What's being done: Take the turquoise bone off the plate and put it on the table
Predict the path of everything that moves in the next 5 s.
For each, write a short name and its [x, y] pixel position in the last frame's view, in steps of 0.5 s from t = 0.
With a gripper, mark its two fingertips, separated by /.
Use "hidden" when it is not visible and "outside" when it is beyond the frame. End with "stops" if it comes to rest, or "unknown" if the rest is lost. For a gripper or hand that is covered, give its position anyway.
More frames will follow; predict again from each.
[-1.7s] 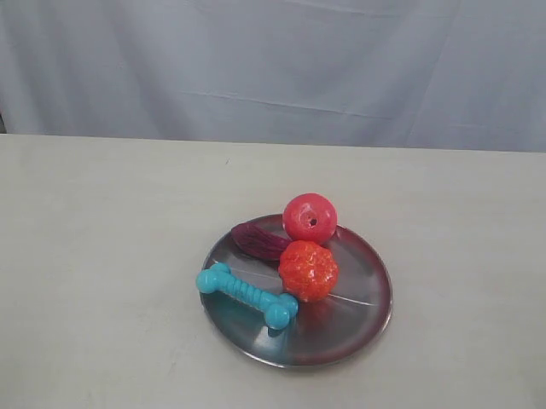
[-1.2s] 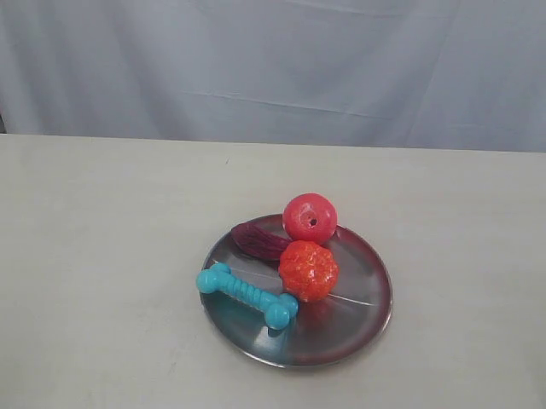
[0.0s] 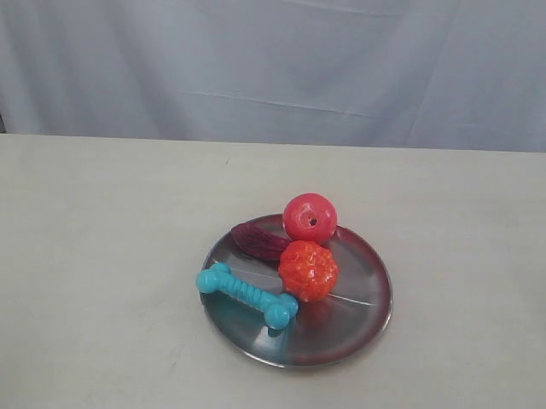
robot's right gripper: outside outside [506, 178]/[507, 178] [339, 165]/[340, 165] [268, 245]/[298, 215] [244, 277]/[290, 229] [225, 281]/[272, 233] [219, 312]/[259, 262] [216, 311]/[255, 266] [218, 317]/[256, 276] [214, 317]/[251, 276]

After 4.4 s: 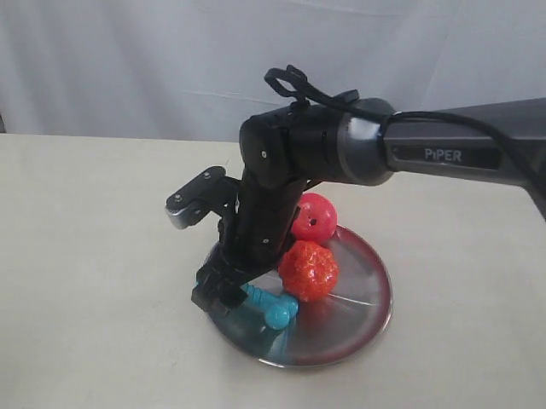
turquoise toy bone: [247, 295] [247, 295] [245, 297] [240, 299] [256, 278] [296, 223] [336, 168] [426, 150] [462, 213] [447, 270] [446, 285]
robot's right gripper: [217, 313]/[256, 272] [214, 317]/[251, 276] [225, 308]/[242, 289] [227, 305]/[241, 290] [228, 305]/[241, 291] [223, 275]/[237, 261] [268, 187]/[285, 176] [433, 129]/[453, 124] [449, 204]/[469, 202] [436, 265]/[455, 264] [436, 272]/[455, 271]

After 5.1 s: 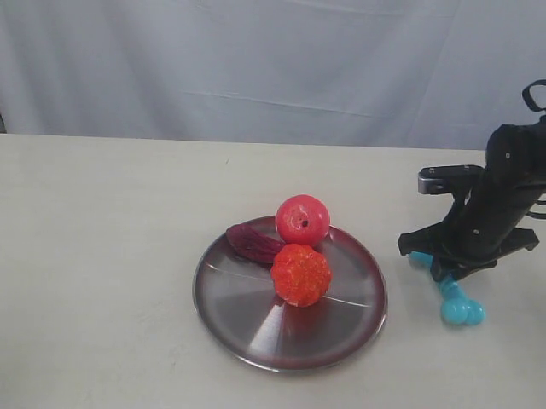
robot's right gripper: [437, 275]/[455, 274] [392, 284]/[453, 272] [422, 236]/[430, 236] [492, 113]/[492, 113] outside outside outside outside outside outside outside

